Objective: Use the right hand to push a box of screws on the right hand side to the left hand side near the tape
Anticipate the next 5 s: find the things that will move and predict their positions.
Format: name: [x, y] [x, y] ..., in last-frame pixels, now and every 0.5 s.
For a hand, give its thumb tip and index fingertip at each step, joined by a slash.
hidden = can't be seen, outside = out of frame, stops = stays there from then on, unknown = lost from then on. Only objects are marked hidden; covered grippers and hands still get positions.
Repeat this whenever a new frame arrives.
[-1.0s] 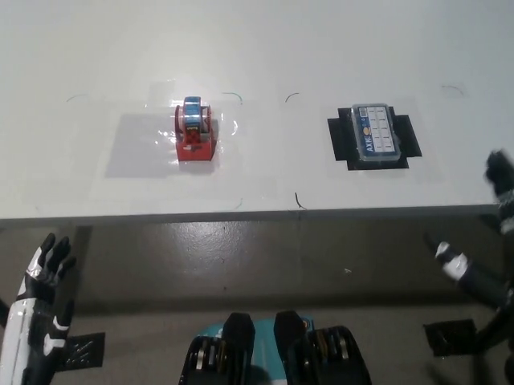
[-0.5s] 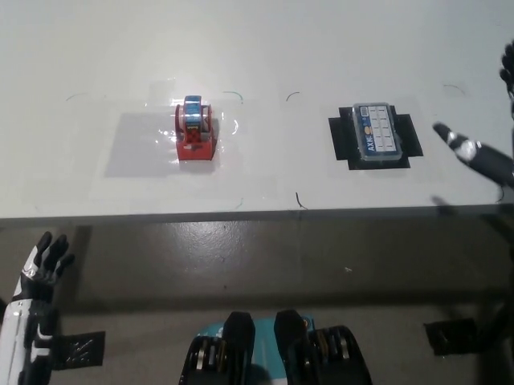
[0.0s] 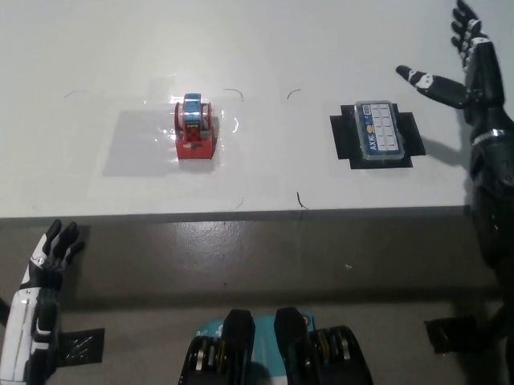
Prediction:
clear plastic screw box with blue label: [377, 131] [377, 131] [377, 131] [365, 132] [337, 135] [311, 139] [265, 150] [232, 159] [226, 160] stops
red tape dispenser: [193, 129] [193, 129] [193, 129] [193, 129] [193, 129] [193, 129] [193, 129] [187, 129] [179, 128] stops
left robot hand: [49, 302]/[58, 221] [50, 302]/[60, 221] [40, 303]/[57, 219] [31, 302]/[54, 213] [25, 298]/[51, 207] [23, 298]/[50, 206] [22, 298]/[49, 206] [20, 296]/[47, 204] [17, 293]/[45, 201] [19, 291]/[44, 197] [26, 276]/[50, 189]
right robot hand: [398, 69]/[459, 2] [381, 85]/[434, 39] [377, 115]/[428, 82] [357, 120]/[408, 88] [314, 126]/[364, 92] [289, 121]/[336, 95] [251, 122]/[295, 104] [231, 116]/[271, 114] [231, 109]/[270, 116] [261, 92]/[310, 85] [360, 108]/[419, 84]

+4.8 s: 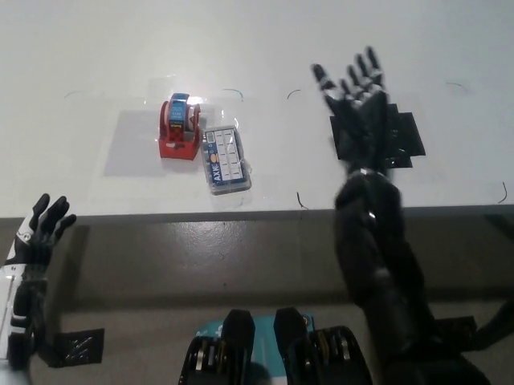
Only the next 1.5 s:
left robot hand: [23, 288]/[46, 195] [30, 258]/[55, 180] [22, 233]/[35, 167] [14, 257]/[36, 192]
right robot hand: [316, 67]/[369, 48] [426, 169]/[494, 137] [388, 294]/[444, 221] [373, 306]/[428, 232]

